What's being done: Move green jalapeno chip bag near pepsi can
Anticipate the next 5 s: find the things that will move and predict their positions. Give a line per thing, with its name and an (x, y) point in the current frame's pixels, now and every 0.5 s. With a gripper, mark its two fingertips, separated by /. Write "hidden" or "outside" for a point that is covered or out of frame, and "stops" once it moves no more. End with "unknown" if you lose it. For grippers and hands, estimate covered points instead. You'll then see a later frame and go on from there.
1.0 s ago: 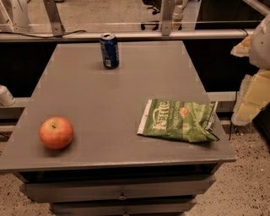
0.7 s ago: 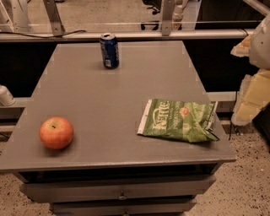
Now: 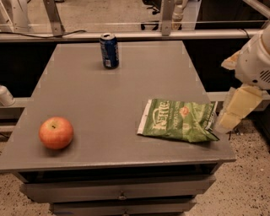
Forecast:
green jalapeno chip bag: (178, 120) (178, 120) (178, 120) (178, 117) (179, 114) (181, 102) (186, 71) (188, 58) (187, 57) (174, 46) (159, 39)
robot gripper with yellow fingers: (219, 129)/(223, 65) (200, 131)/(209, 79) (186, 131)/(198, 93) (186, 128)/(195, 100) (186, 124)/(192, 107) (187, 111)/(192, 100) (192, 78)/(196, 67) (193, 65)/(197, 55) (192, 64)/(195, 54) (179, 52)/(183, 43) (162, 45)/(167, 37)

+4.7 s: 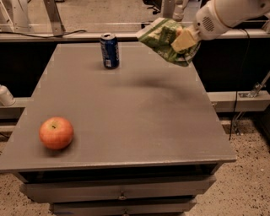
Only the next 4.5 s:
green jalapeno chip bag: (169, 41) (155, 38) (145, 40) (140, 44) (137, 48) (136, 52) (136, 57) (136, 59) stops
robot gripper with yellow fingers: (173, 47)/(178, 39) (157, 43)/(162, 36) (146, 45)/(152, 39) (139, 49)/(146, 44) (136, 52)/(143, 48) (132, 54)/(145, 50) (129, 55)/(148, 53) (121, 55)/(152, 58) (119, 50)/(154, 56) (122, 46)/(152, 51)

